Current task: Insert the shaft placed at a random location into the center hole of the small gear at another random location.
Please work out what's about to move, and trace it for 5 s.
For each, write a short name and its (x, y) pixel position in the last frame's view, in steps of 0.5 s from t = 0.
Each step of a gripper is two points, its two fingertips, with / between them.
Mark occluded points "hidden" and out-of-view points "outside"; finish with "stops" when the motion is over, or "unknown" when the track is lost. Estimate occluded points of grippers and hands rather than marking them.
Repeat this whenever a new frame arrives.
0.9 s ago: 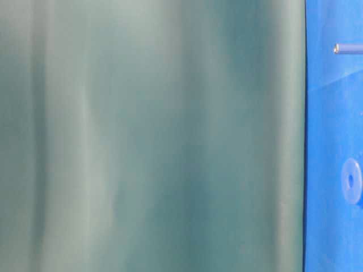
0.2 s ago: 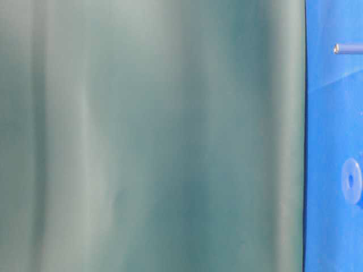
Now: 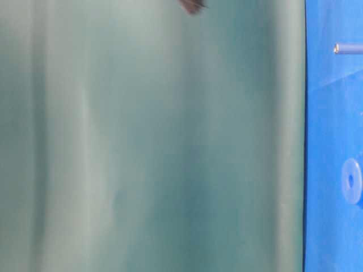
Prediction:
light blue cylindrical shaft: (357, 49) (357, 49) (357, 49) (357, 48) (353, 46) (282, 45) (283, 65) (286, 123) (289, 179) (315, 180) (308, 181)
black robot gripper: (199, 9)/(192, 11) (309, 42)/(290, 40) (355, 54)/(332, 50) (345, 55)/(332, 53) (334, 54)/(328, 53) (263, 52)/(259, 52) (265, 72)/(261, 72) (268, 130)/(264, 129) (271, 187)/(267, 186) (297, 190)/(292, 189) (290, 192)/(286, 190)

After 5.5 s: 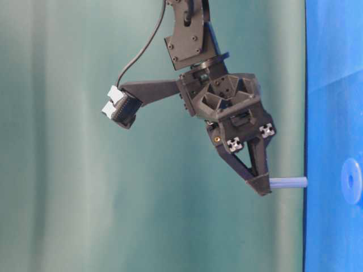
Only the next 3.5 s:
light blue cylindrical shaft: (284, 183) (318, 180) (327, 181) (305, 183) (310, 183) (344, 182) hidden hidden
black robot gripper: (265, 192)/(261, 190) (298, 191)/(294, 189) (308, 193)/(303, 192) (286, 194)/(282, 192) (292, 194)/(288, 192) (327, 193)/(323, 191) (347, 192)/(342, 190) (347, 192)/(343, 190)

